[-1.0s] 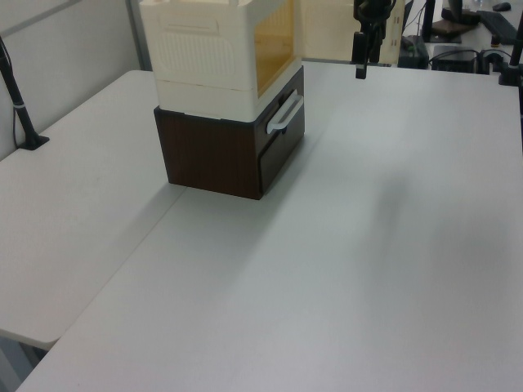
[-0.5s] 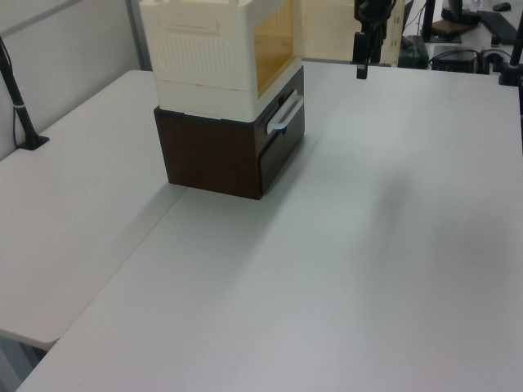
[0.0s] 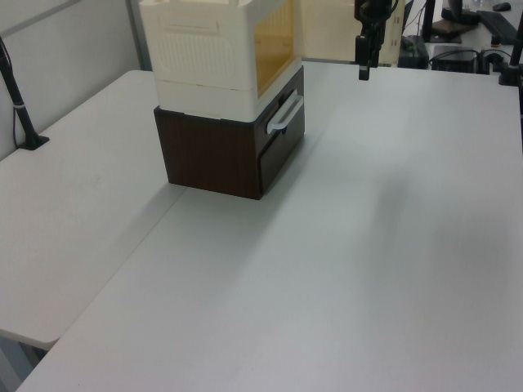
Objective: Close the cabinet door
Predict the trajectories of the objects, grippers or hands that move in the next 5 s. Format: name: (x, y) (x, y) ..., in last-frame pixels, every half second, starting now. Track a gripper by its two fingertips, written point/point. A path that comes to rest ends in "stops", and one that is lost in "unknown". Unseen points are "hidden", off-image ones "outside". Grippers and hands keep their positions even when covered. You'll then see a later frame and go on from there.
cream cabinet door with orange handle: (351, 29) (351, 29) (351, 29) (351, 29) (351, 29) (351, 29) (351, 29) (313, 45) (279, 43) stops
gripper: (374, 67)/(365, 79) (371, 72)/(371, 72) (369, 25)/(368, 25) outside outside outside outside (333, 10)/(333, 10) (323, 13)/(323, 13) (290, 17)/(289, 17) (289, 22)/(289, 22)

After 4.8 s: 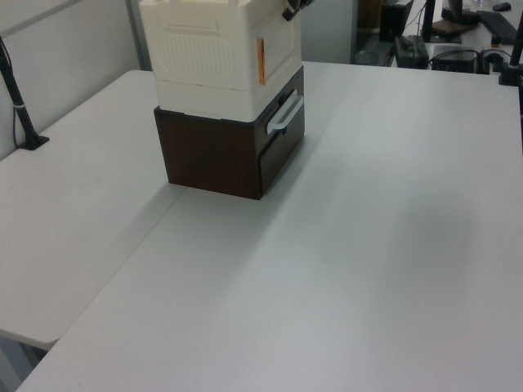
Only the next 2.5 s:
gripper: (288, 20)/(287, 20) (305, 42)/(305, 42) (342, 70)/(342, 70) (375, 68)/(374, 72) (382, 56)/(374, 74) (383, 55)/(374, 73)

